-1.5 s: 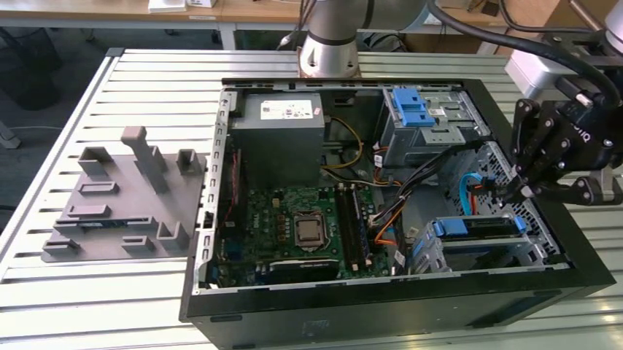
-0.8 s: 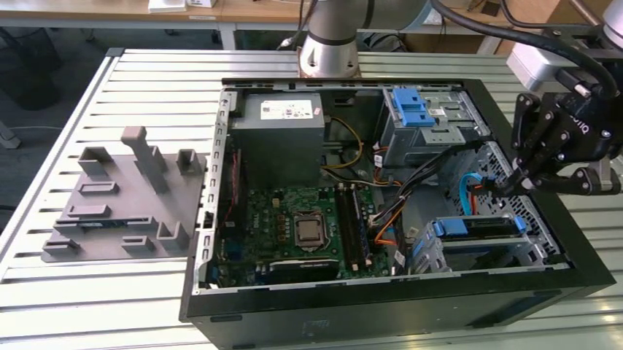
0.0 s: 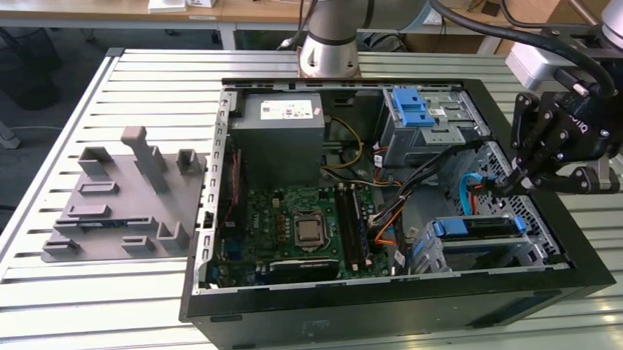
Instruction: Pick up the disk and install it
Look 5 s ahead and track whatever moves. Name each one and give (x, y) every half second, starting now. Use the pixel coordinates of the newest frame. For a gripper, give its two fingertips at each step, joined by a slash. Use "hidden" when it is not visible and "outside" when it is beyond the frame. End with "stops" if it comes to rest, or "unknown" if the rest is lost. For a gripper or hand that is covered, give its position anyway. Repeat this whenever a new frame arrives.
gripper: (513, 190)/(513, 190) (509, 185)/(512, 190) (507, 183)/(510, 189) (504, 182)/(509, 192) (502, 184)/(508, 194) (501, 185)/(507, 195) (501, 185)/(506, 195) (500, 183)/(506, 193) (499, 181)/(504, 191) (498, 180)/(504, 190) (501, 185)/(507, 195)

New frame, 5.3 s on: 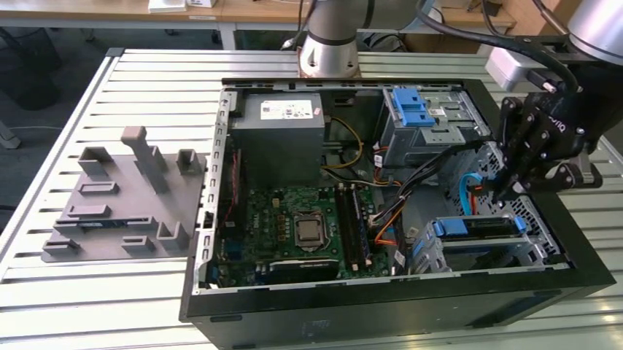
gripper: (502, 187)/(508, 197) (501, 189)/(507, 199) (502, 190)/(506, 197) (502, 192)/(505, 196) (502, 196)/(505, 201) (500, 198)/(503, 203) (499, 200)/(501, 205) (498, 204)/(500, 208) (500, 209)/(502, 213) stops

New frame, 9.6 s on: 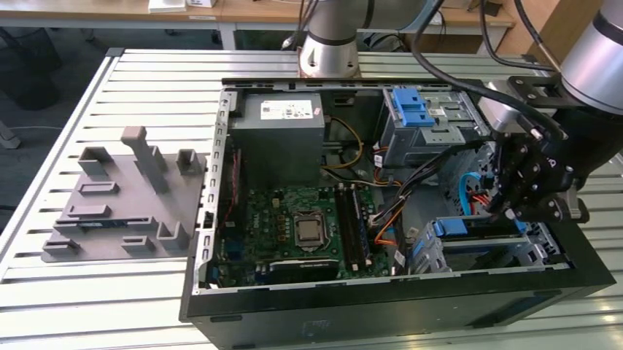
gripper: (496, 211)/(501, 221) (499, 209)/(504, 219) (501, 212)/(502, 215) (501, 213)/(502, 213) (502, 213)/(502, 213) (502, 213)/(502, 213) (499, 213)/(499, 213) (495, 213)/(495, 214) (494, 213)/(494, 214) (497, 210)/(497, 210) (500, 206)/(500, 206)

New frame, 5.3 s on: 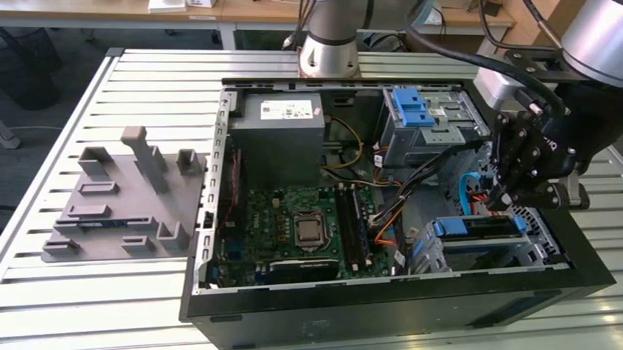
gripper: (496, 206)/(496, 206) (497, 203)/(497, 203) (502, 197)/(502, 197) (500, 195)/(500, 196) (501, 193)/(501, 193) (503, 190)/(503, 190) (500, 184)/(500, 184) (497, 178)/(497, 178) (494, 175)/(494, 175) (488, 175)/(488, 176) (488, 173)/(489, 174)

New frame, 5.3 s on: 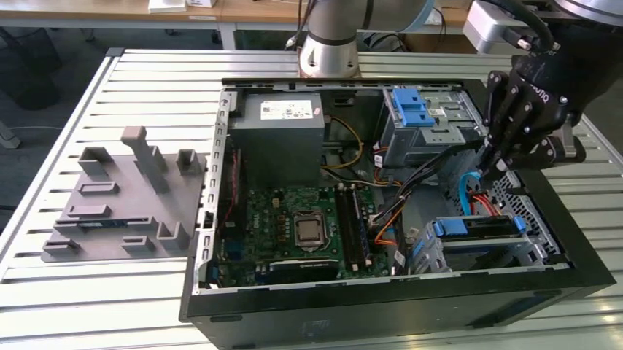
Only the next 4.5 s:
gripper: (487, 169)/(490, 175) (485, 169)/(490, 178) (484, 174)/(489, 183) (484, 180)/(490, 189) (483, 184)/(488, 193) (482, 187)/(484, 191) (481, 186)/(483, 190) (483, 187)/(486, 191) (481, 194)/(483, 198) (481, 194)/(483, 198)

